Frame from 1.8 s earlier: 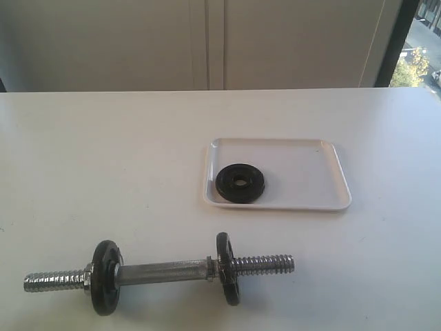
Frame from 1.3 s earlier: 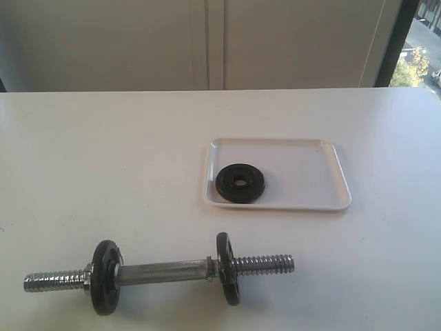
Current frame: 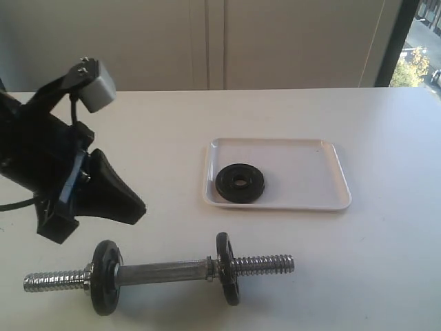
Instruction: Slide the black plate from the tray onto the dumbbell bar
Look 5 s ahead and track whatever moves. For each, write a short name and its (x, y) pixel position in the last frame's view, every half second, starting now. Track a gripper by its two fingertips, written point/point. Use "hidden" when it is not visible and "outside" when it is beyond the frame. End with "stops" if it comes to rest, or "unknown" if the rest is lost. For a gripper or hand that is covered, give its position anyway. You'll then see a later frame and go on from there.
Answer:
chrome dumbbell with black plates: (161, 273) (161, 273) (161, 273) (161, 273) (161, 273) (161, 271) (161, 263) (161, 254) stops
robot's left gripper: (140, 215)/(141, 217) (167, 257)/(168, 260) (186, 239)/(187, 282) (190, 253)/(192, 293) (193, 250)/(196, 290) (193, 261)/(196, 294) (194, 261)/(197, 282) (194, 247)/(199, 268) stops
robot's right gripper: outside outside outside outside outside outside outside outside (366, 111)/(366, 111) (251, 137)/(256, 135) (230, 179)/(262, 150)

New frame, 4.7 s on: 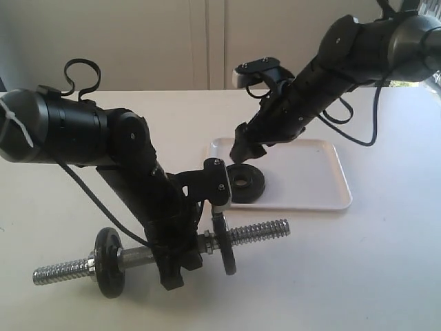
black weight plate: (240, 183) (240, 183) (240, 183) (241, 183) (244, 183) (259, 171) (275, 157) (287, 148) (292, 157) (293, 177) (289, 178)
chrome dumbbell with black plates: (163, 253) (163, 253) (163, 253) (163, 253) (163, 253) (163, 253) (163, 252) (164, 248) (167, 243) (170, 240) (171, 239)
robot's left gripper: (195, 245)/(200, 266) (195, 245)/(200, 266) (195, 246)/(200, 266) (195, 246)/(200, 267) (195, 246)/(200, 267) (195, 246)/(200, 267) (195, 244)/(201, 265) (197, 238)/(204, 257) (199, 229)/(209, 246) (202, 224)/(213, 241) (203, 222)/(214, 238)
robot's right gripper: (234, 160)/(264, 144) (225, 180)/(256, 146) (227, 197)/(257, 164) (225, 201)/(257, 169) (234, 202)/(265, 173) (240, 160)/(275, 133) (252, 166)/(290, 151) (268, 147)/(304, 154) (270, 154)/(297, 179) (277, 158)/(299, 191) (275, 160)/(296, 196)

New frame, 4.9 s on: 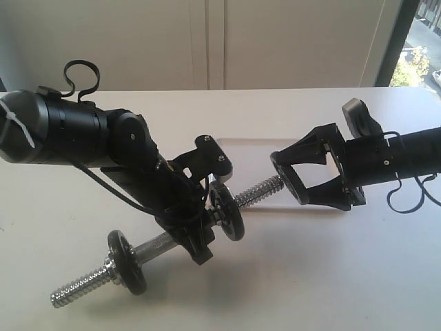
black weight plate: (289, 178) (289, 178) (289, 177) (282, 177) (274, 175) (253, 187) (236, 198) (236, 203) (234, 215) (234, 233) (236, 245)
chrome dumbbell with black plates: (171, 239) (172, 239) (172, 238) (172, 237) (172, 234) (174, 231) (175, 230) (173, 233) (167, 242) (165, 256) (164, 265)
robot's left gripper: (202, 223)/(214, 239) (203, 221)/(214, 237) (203, 221)/(214, 237) (203, 220)/(215, 236) (203, 216)/(215, 232) (204, 209)/(216, 224) (205, 210)/(217, 225) (204, 213)/(216, 228) (200, 226)/(211, 243) (200, 243)/(208, 261) (202, 261)/(209, 280)
robot's right gripper: (276, 160)/(296, 196) (276, 151)/(296, 187) (275, 159)/(295, 195) (268, 159)/(289, 195) (257, 158)/(278, 193) (230, 163)/(253, 197) (213, 175)/(238, 209) (211, 189)/(240, 220) (256, 178)/(279, 211) (304, 159)/(325, 200) (305, 156)/(325, 198)

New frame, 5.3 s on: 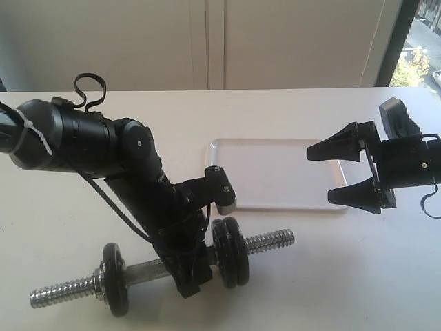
black weight plate: (236, 251) (237, 245) (237, 239) (238, 234) stops
chrome dumbbell with black plates: (164, 268) (164, 264) (164, 260) stops
robot's left gripper: (202, 259)/(210, 278) (209, 234)/(224, 265) (190, 240)/(202, 273) (189, 204)/(204, 238) (68, 129)/(70, 131) outside stops
robot's right gripper: (305, 156)/(325, 198) (305, 155)/(325, 197) (305, 153)/(324, 195) (305, 151)/(324, 194) (318, 98)/(342, 130) (342, 70)/(369, 99) (362, 59)/(362, 59) stops

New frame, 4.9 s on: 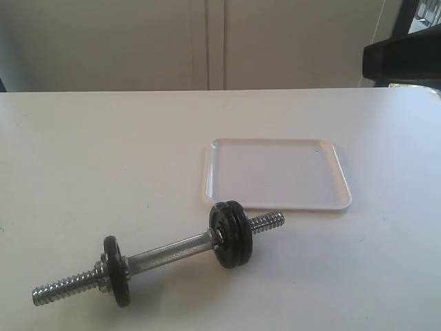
robot's right gripper: (363, 58)/(363, 58) (363, 58)/(363, 58) (363, 58)/(363, 58) (363, 58)/(363, 58) (362, 58)/(362, 58) outside outside outside outside outside outside

